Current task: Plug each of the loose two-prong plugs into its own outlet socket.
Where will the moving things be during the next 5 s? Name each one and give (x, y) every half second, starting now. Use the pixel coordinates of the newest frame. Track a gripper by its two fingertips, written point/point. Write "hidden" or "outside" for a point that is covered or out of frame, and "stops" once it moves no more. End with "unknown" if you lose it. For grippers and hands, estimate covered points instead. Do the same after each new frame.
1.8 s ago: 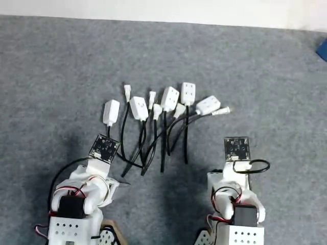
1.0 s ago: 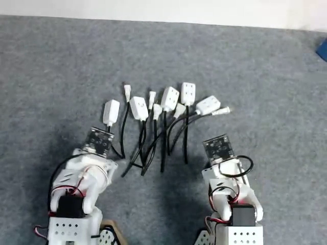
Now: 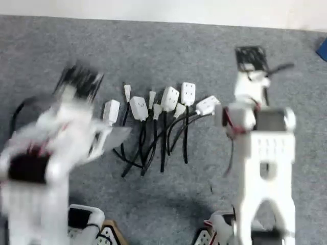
white outlet socket with black cord: (114, 126) (114, 126) (114, 126) (114, 126) (114, 126) (103, 120) (103, 102) (108, 96) (120, 99) (123, 98) (123, 97)
white two-prong plug with black cord: (125, 114) (125, 114) (125, 114) (125, 114) (120, 115) (113, 114) (115, 97) (119, 91) (129, 96) (134, 99) (134, 99)
left gripper: (84, 115)/(131, 129) (81, 102)/(117, 114) (82, 95)/(110, 106) (102, 109)/(128, 122) (105, 113)/(121, 122) (101, 111)/(112, 120) (103, 95)/(112, 104) (108, 88)/(117, 97) (119, 92)/(127, 100) (115, 85)/(123, 93) (114, 85)/(122, 93)
right gripper: (240, 106)/(217, 110) (218, 116)/(199, 121) (203, 125)/(185, 131) (212, 131)/(192, 136) (230, 140)/(208, 145) (247, 150)/(226, 152) (253, 158)/(231, 158) (254, 161)/(231, 161) (251, 162)/(228, 161) (249, 162)/(226, 162) (249, 162)/(226, 162)

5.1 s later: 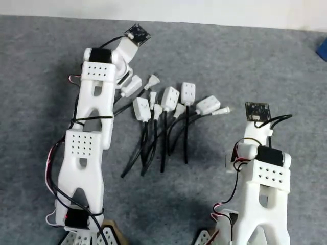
white outlet socket with black cord: (123, 97) (141, 105) (130, 98) (147, 108) (167, 130) (177, 154) (187, 178) (191, 184) (191, 189) (191, 192) (191, 192)
white two-prong plug with black cord: (134, 99) (144, 99) (143, 99) hidden hidden hidden (143, 100) stops
left gripper: (115, 86)/(123, 93) (141, 97)/(149, 105) (132, 86)/(139, 95) (150, 95)/(156, 105) (171, 117)/(175, 128) (182, 141)/(185, 152) (193, 165)/(195, 177) (190, 146)/(193, 157) (194, 165)/(197, 176) (199, 170)/(201, 182) (199, 167)/(200, 182)
right gripper: (249, 162)/(226, 162) (249, 162)/(226, 162) (245, 161)/(222, 163) (264, 166)/(242, 163) (282, 170)/(262, 164) (289, 171)/(270, 164) (296, 172)/(277, 163) (287, 170)/(266, 163) (286, 169)/(266, 162) (285, 168)/(265, 161) (291, 170)/(272, 162)

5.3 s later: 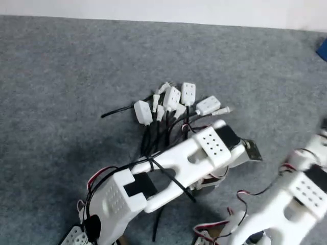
white outlet socket with black cord: (191, 192) (191, 192) (188, 191) (177, 185) (168, 184) (172, 193) (175, 202) stops
left gripper: (196, 175)/(196, 193) (196, 176)/(197, 196) (192, 177)/(190, 197) (182, 173)/(179, 190) (174, 169)/(169, 187) (177, 177)/(171, 196) (184, 182)/(178, 201) (170, 138)/(169, 157) (185, 177)/(184, 195) (186, 182)/(184, 202) (186, 187)/(184, 208)
right gripper: (301, 174)/(282, 164) (323, 176)/(310, 161) (323, 177)/(311, 162) (320, 171)/(305, 157) (309, 159)/(290, 149) (297, 153)/(275, 146) (294, 151)/(271, 144) (291, 145)/(269, 141) (301, 159)/(282, 152) (300, 162)/(281, 154) (299, 165)/(280, 157)

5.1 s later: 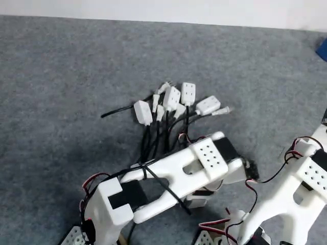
white outlet socket with black cord: (175, 202) (175, 202) (165, 193) (156, 184) (158, 182) (163, 182) stops
white outlet socket with black cord: (143, 127) (143, 127) (143, 127) (143, 127) (143, 127) (143, 127) (143, 127) (139, 124) (133, 118) stops
left gripper: (186, 188)/(184, 209) (183, 189)/(179, 210) (173, 181)/(168, 200) (163, 173)/(158, 190) (165, 166)/(160, 183) (171, 159)/(167, 177) (143, 130)/(153, 145) (119, 112)/(138, 122) (99, 109)/(120, 113) (85, 107)/(107, 109) (85, 107)/(107, 109)
right gripper: (298, 166)/(279, 157) (298, 166)/(279, 157) (298, 166)/(279, 157) (298, 166)/(279, 157) (298, 165)/(279, 157) (297, 164)/(279, 156) (267, 134)/(248, 124) (239, 117)/(222, 106) (221, 117)/(210, 107) (219, 113)/(211, 106) (219, 111)/(211, 104)

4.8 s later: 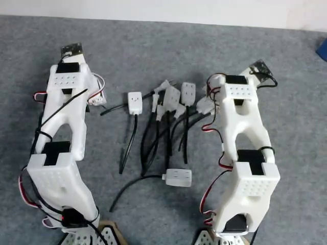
white two-prong plug with black cord: (202, 120) (202, 121) (202, 122) (206, 122) (223, 114) (240, 107) (216, 137) (220, 166) (223, 169) (226, 172) (221, 169)
left gripper: (85, 107)/(107, 109) (85, 107)/(107, 109) (85, 107)/(107, 109) (85, 107)/(107, 109) (85, 107)/(107, 109) (85, 107)/(107, 109) (85, 107)/(107, 109) (92, 110)/(113, 110) (95, 111)/(117, 112) (99, 112)/(120, 114) (100, 112)/(121, 115)
right gripper: (219, 110)/(211, 103) (218, 111)/(211, 105) (218, 113)/(211, 107) (219, 113)/(212, 108) (226, 105)/(219, 103) (232, 97)/(225, 99) (213, 128)/(206, 133) (215, 152)/(208, 156) (215, 154)/(208, 159) (215, 156)/(208, 161) (212, 154)/(206, 159)

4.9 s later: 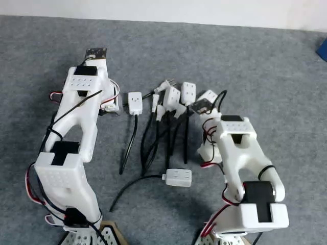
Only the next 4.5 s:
white outlet socket with black cord: (133, 118) (133, 118) (138, 120) (141, 120) stops
white two-prong plug with black cord: (221, 169) (220, 168) (200, 146) (183, 134) (180, 138) (178, 142) (182, 141) (186, 136) (185, 133) (190, 144)
left gripper: (100, 112)/(121, 115) (103, 112)/(123, 116) (108, 105)/(138, 110) (108, 109)/(149, 113) (110, 120)/(152, 124) (111, 121)/(153, 125) (111, 121)/(154, 125) (109, 121)/(151, 124) (112, 123)/(152, 127) (115, 125)/(153, 133)
right gripper: (212, 155)/(205, 160) (215, 151)/(208, 155) (191, 131)/(185, 136) (170, 122)/(164, 128) (164, 129)/(158, 135) (162, 133)/(156, 140) (164, 133)/(158, 139) (164, 129)/(159, 135) (166, 126)/(161, 133) (171, 130)/(165, 136)

